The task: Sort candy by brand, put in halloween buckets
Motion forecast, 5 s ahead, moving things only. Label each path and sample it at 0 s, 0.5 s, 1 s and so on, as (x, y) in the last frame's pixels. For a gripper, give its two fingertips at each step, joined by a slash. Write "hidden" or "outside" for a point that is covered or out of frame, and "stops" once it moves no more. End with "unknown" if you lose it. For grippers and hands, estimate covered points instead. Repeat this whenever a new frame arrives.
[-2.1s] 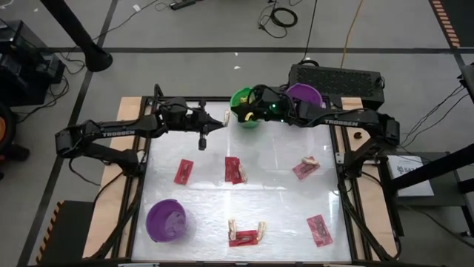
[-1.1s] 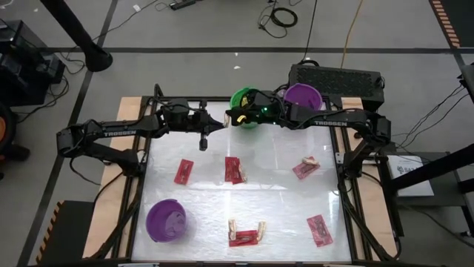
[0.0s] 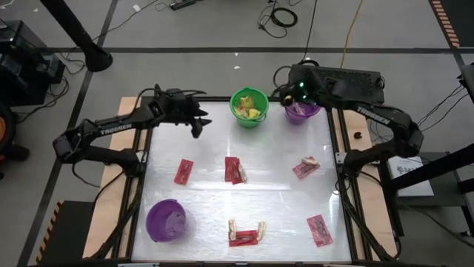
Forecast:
robot's left gripper: (208, 114)/(211, 121) (209, 113)/(212, 119) (208, 117)/(211, 123) (209, 115)/(212, 122) (210, 117)/(212, 124) (212, 121)/(213, 129) stops
robot's right gripper: (293, 91)/(293, 91) (305, 93)/(305, 93) (299, 96)/(302, 95) (269, 128)/(270, 127) (258, 192)/(258, 190) (257, 227)/(257, 225) (264, 227)/(263, 217) (266, 229)/(264, 220) (265, 231)/(262, 222) (264, 229)/(262, 222) (262, 225)/(262, 224)

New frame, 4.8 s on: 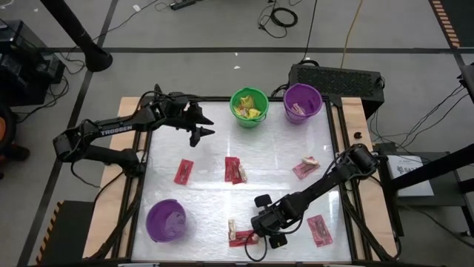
white wrapped candy: (258, 232) hidden hidden hidden hidden hidden hidden (294, 111) stops
robot's right gripper: (263, 227)/(262, 224) (263, 215)/(263, 215) (266, 148)/(266, 148) (284, 105)/(284, 105) (303, 101)/(303, 101) (302, 102)/(304, 101) (280, 114)/(284, 111) (250, 146)/(253, 142) (237, 166)/(240, 162) (238, 169)/(241, 165) (239, 166)/(239, 166)

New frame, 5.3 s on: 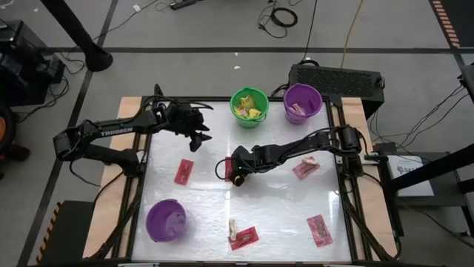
robot's left gripper: (209, 130)/(211, 138) (211, 128)/(213, 136) (211, 128)/(213, 136) (213, 126)/(215, 134) (214, 124)/(216, 131) (211, 119)/(215, 125) (211, 121)/(216, 124) (216, 137)/(221, 142) (214, 163)/(215, 172) (213, 173)/(213, 182) (213, 174)/(213, 183)
robot's right gripper: (237, 168)/(240, 165) (239, 170)/(242, 167) (240, 162)/(240, 162) (279, 118)/(279, 118) (307, 92)/(307, 92) (304, 88)/(307, 86) (290, 97)/(294, 94) (288, 113)/(292, 111) (275, 153)/(278, 151) (234, 216)/(234, 211) (230, 230)/(229, 225)

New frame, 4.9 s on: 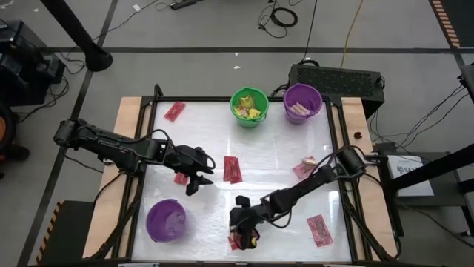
white wrapped candy: hidden (233, 229) (233, 229) (233, 229) (235, 225) (249, 195) (276, 136) hidden hidden hidden hidden
robot's left gripper: (213, 174)/(213, 183) (214, 172)/(213, 182) (213, 171)/(213, 181) (213, 171)/(213, 181) (213, 171)/(213, 181) (215, 167)/(215, 176) (217, 159)/(219, 168) (218, 151)/(222, 160) (218, 149)/(222, 156) (217, 147)/(222, 154) (216, 142)/(221, 150)
robot's right gripper: (230, 231)/(230, 226) (228, 222)/(228, 218) (230, 225)/(230, 220) (232, 225)/(232, 221) (232, 220)/(232, 220) (247, 186)/(247, 186) (276, 128)/(276, 128) (302, 104)/(302, 104) (312, 97)/(312, 97) (312, 95)/(316, 93) (305, 114)/(312, 111)

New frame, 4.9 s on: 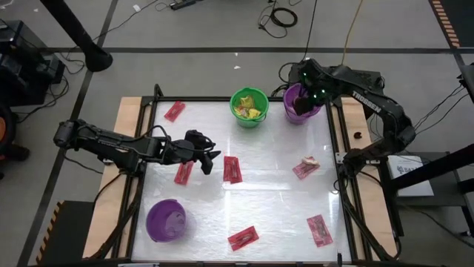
robot's left gripper: (216, 144)/(221, 151) (215, 134)/(221, 140) (232, 138)/(236, 147) (238, 144)/(242, 151) (238, 144)/(242, 152) (238, 144)/(242, 152) (238, 144)/(242, 152) (238, 144)/(242, 152) (241, 148)/(245, 153) (239, 161)/(243, 164) (231, 161)/(234, 170)
robot's right gripper: (305, 109)/(312, 106) (303, 142)/(310, 139) (299, 159)/(305, 156) (302, 162)/(308, 159) (301, 158)/(302, 158) (296, 122)/(296, 122) (299, 103)/(299, 103) (296, 104)/(297, 104) (294, 106)/(298, 104) (275, 127)/(278, 124) (269, 147)/(272, 143)

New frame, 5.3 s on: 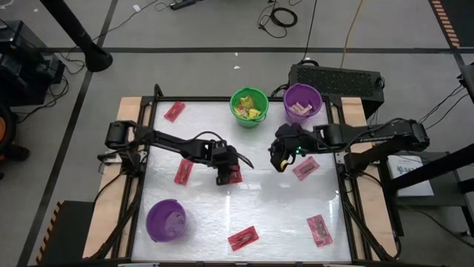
red candy packet: (235, 171) (236, 172) (237, 173) (238, 173) (238, 173) (231, 171) (218, 167) hidden hidden (174, 222) (174, 222)
robot's left gripper: (231, 162)/(232, 171) (233, 168)/(233, 172) (238, 165)/(238, 165) (239, 157)/(239, 163) (238, 159)/(239, 169) (244, 164)/(244, 165) (224, 167)/(224, 168) (188, 205)/(188, 205) (166, 215)/(166, 215) (172, 213)/(174, 218) (242, 221)/(243, 225)
robot's right gripper: (269, 150)/(271, 146) (269, 154)/(272, 150) (269, 150)/(272, 145) (270, 148)/(273, 143) (271, 148)/(273, 144) (271, 148)/(273, 144) (271, 148)/(274, 144) (264, 162)/(266, 157) (264, 190)/(266, 186) (280, 222)/(280, 216) (295, 231)/(294, 225)

